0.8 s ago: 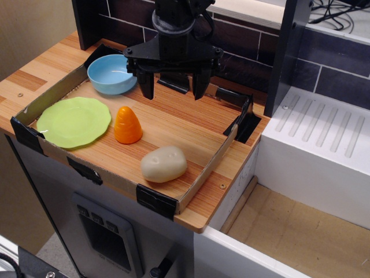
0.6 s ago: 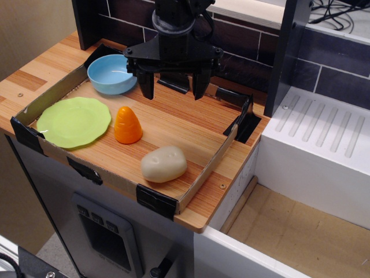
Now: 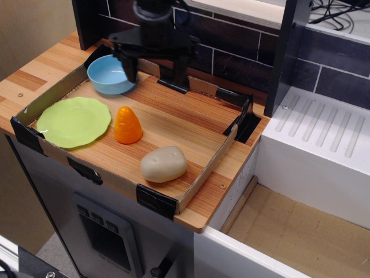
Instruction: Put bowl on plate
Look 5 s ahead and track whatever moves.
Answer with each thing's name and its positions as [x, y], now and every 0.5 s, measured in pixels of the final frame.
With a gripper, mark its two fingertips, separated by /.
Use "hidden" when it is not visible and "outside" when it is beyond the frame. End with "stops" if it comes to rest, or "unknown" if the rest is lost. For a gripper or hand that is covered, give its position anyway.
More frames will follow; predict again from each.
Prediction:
light blue bowl: [113, 74] [113, 74] [113, 74] [112, 75] [110, 79] [95, 71] [94, 93] [91, 104] [80, 104] [68, 104] [66, 106]
black robot gripper: [132, 82]/[179, 83] [114, 71]/[155, 75] [112, 72]/[150, 78] [119, 81]/[149, 88] [127, 85]/[138, 89] [115, 73]/[126, 75] [117, 93]/[127, 93] [115, 101]/[124, 99] [103, 99]/[112, 97] [88, 98]/[99, 95] [75, 102]/[103, 93]

